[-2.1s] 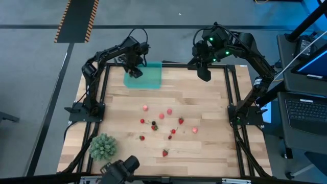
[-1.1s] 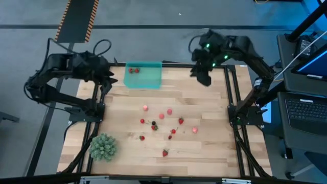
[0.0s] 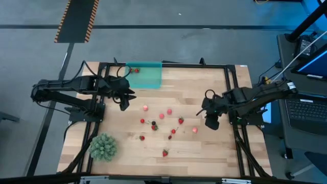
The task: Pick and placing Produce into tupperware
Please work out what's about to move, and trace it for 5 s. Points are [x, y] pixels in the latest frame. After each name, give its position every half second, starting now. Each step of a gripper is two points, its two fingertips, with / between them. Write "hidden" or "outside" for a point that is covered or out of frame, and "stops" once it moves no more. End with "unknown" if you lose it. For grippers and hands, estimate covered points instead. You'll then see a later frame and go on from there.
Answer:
pink round fruit: [195, 130] [195, 130] [195, 130] [195, 130] [195, 130] [195, 130] [195, 130] [195, 130] [195, 130] [193, 129] [188, 127]
robot's right gripper: [205, 118]/[206, 115] [200, 122]/[202, 118] [198, 123]/[199, 116] [200, 128]/[200, 121] [203, 125]/[203, 117] [202, 129]/[202, 122] [201, 133]/[200, 126] [198, 135]/[197, 128] [195, 135]/[194, 128] [195, 134]/[194, 129] [191, 132]/[191, 128]

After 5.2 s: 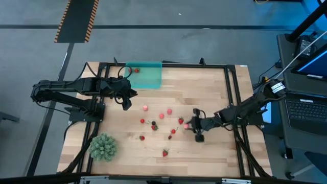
pink round fruit: [186, 126] [170, 94] [156, 73] [151, 68] [152, 69] [151, 72] hidden hidden [151, 74] stops
robot's right gripper: [185, 128]/[184, 124] [168, 96]/[168, 92] [154, 74]/[154, 70] [149, 71]/[150, 67] [151, 72]/[152, 69] [150, 74]/[151, 71] stops

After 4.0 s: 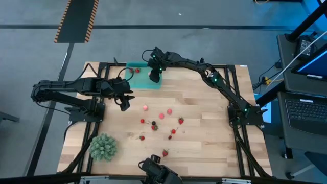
pink round fruit: [151, 74] [151, 73] [151, 72] [151, 71] hidden hidden hidden [157, 76] stops
robot's right gripper: [150, 76]/[151, 73] [150, 75]/[151, 72] [149, 75]/[151, 72] [150, 74]/[151, 70] [149, 73]/[150, 70] [148, 73]/[150, 69] [150, 72]/[152, 67] [168, 71]/[169, 67] [182, 79]/[183, 74] [185, 100]/[185, 95] [181, 113]/[181, 108]

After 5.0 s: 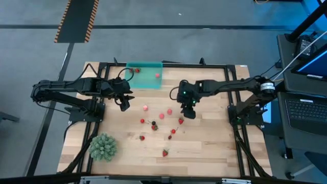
pale pink round fruit: [145, 108] hidden hidden hidden hidden hidden hidden hidden [160, 71] [158, 64] hidden
robot's left gripper: [133, 93]/[134, 97] [144, 100]/[145, 104] [145, 102]/[145, 109] [146, 104]/[146, 111] [146, 104]/[147, 110] [147, 105]/[147, 107] [154, 82]/[156, 84] [152, 68]/[154, 70] [162, 72]/[162, 73] [156, 62]/[157, 63] [152, 72]/[154, 73]
robot's right gripper: [181, 113]/[181, 108] [185, 117]/[185, 112] [190, 116]/[189, 112] [197, 113]/[196, 108] stops

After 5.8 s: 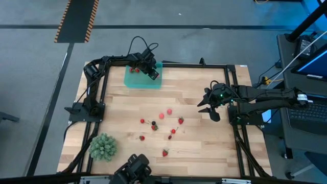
robot's left gripper: [153, 73]/[155, 75] [153, 73]/[156, 75] [152, 68]/[155, 71] [152, 79]/[154, 83] [159, 98]/[159, 103] [162, 102]/[163, 107] [161, 105]/[162, 113] [161, 110]/[161, 117] [161, 112]/[161, 118] stops

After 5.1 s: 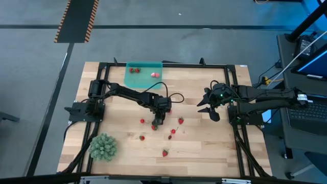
pink round fruit: hidden hidden [160, 85] hidden hidden hidden hidden [149, 75] hidden hidden hidden
robot's left gripper: [163, 113]/[163, 117] [164, 106]/[164, 109] [159, 79]/[160, 81] [148, 64]/[150, 65] [148, 72]/[150, 73] [148, 74]/[150, 76] [147, 74]/[151, 76] [149, 71]/[153, 74] [160, 86]/[162, 90] [165, 101]/[165, 106] [165, 100]/[166, 106]

